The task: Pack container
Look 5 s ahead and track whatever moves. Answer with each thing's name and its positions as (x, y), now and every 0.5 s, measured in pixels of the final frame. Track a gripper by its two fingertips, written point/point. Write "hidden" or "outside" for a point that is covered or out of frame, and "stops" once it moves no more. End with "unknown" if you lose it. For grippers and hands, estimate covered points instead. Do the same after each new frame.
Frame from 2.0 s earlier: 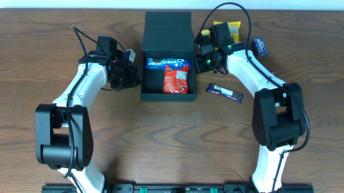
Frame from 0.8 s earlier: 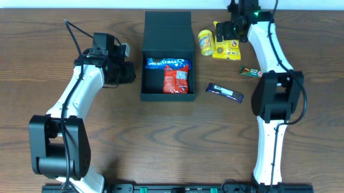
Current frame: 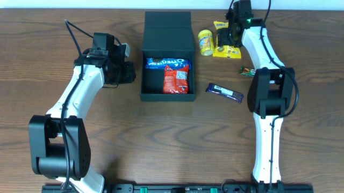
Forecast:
yellow snack bag: (227, 40) (232, 32) (243, 14) (206, 43) (183, 64) (177, 74) (177, 78) stops
left gripper: (133, 77)/(130, 79) (133, 76)/(130, 78) (132, 75)/(130, 77) (131, 72)/(129, 75) (128, 71)/(125, 73) stops
right gripper: (220, 42)/(233, 41) (228, 35)/(233, 35) (240, 18)/(246, 18) (204, 46)/(210, 45) (180, 66)/(187, 65) (170, 73)/(184, 72) (167, 68)/(190, 67) (169, 60)/(189, 57) (170, 61)/(184, 59) (171, 63)/(180, 61) (164, 70)/(169, 69)

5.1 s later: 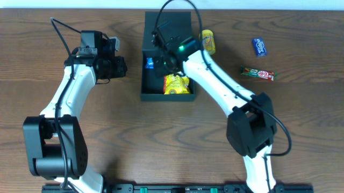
left gripper: (125, 70)/(123, 73) (125, 70)/(123, 73) (125, 70)/(123, 73) (130, 71)/(127, 73) (146, 73)/(143, 75) (151, 76)/(147, 76) stops
right gripper: (160, 73)/(165, 72) (159, 85)/(163, 83) (162, 83)/(166, 82) (165, 70)/(170, 69) (184, 47)/(188, 46) (188, 46)/(192, 46) (188, 46)/(192, 46) (188, 47)/(192, 47) (188, 48)/(192, 48) (188, 48)/(192, 48) (180, 61)/(184, 60)

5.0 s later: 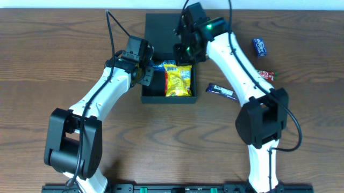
left gripper: (150, 78)/(146, 78) (150, 78)/(146, 78) (150, 78)/(146, 78) (150, 78)/(146, 78) (150, 78)/(146, 78) (150, 78)/(146, 78) (143, 69)/(140, 69) (132, 59)/(129, 60) (114, 57)/(111, 59) stops
right gripper: (180, 61)/(184, 60) (171, 75)/(176, 73) (172, 78)/(176, 77) (173, 81)/(177, 80) (173, 82)/(177, 81) (173, 81)/(177, 80) (194, 62)/(198, 62) (215, 42)/(220, 42) (217, 37)/(226, 37) (211, 31)/(234, 31) (208, 30)/(230, 30)

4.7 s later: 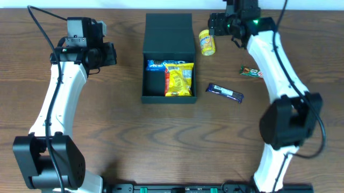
yellow candy bottle: (206, 42) (206, 42) (206, 42) (207, 43) (209, 44) (207, 28) (204, 22) (182, 54) (157, 76) (157, 79) (156, 81)
right gripper: (211, 30)/(235, 30) (205, 31)/(227, 31) (197, 41)/(218, 40) (199, 45)/(216, 43) (202, 46)/(216, 44) (200, 32)/(215, 30) (196, 28)/(213, 24) (175, 59)/(191, 55) (150, 78)/(165, 75) (150, 79)/(165, 76) (150, 75)/(167, 73)

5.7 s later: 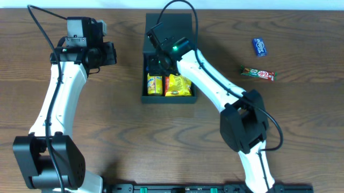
small blue gum pack: (260, 47) (260, 47) (260, 47) (260, 47) (260, 47) (260, 47) (260, 47) (260, 47) (260, 47) (258, 47) (251, 42)
right gripper: (149, 71)/(170, 69) (153, 66)/(174, 64) (157, 60)/(179, 59) (173, 53)/(194, 52) (232, 37)/(255, 39) (249, 41)/(270, 42) (254, 42)/(274, 43) (252, 47)/(271, 47) (252, 48)/(269, 47) (252, 48)/(265, 46) (245, 43)/(257, 42)

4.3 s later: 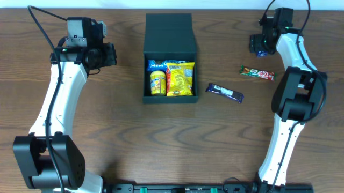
small blue gum pack: (260, 47) (256, 47) (243, 36) (223, 29) (190, 46) (160, 74) (156, 80) (148, 87) stops
right gripper: (253, 48)/(267, 47) (250, 48)/(262, 46) (237, 37)/(249, 35) (217, 30)/(229, 28) (183, 46)/(197, 44) (153, 73)/(166, 71) (149, 79)/(162, 77) (142, 80)/(166, 78) (172, 55)/(194, 53) (223, 62)/(233, 69) (221, 82)/(229, 91)

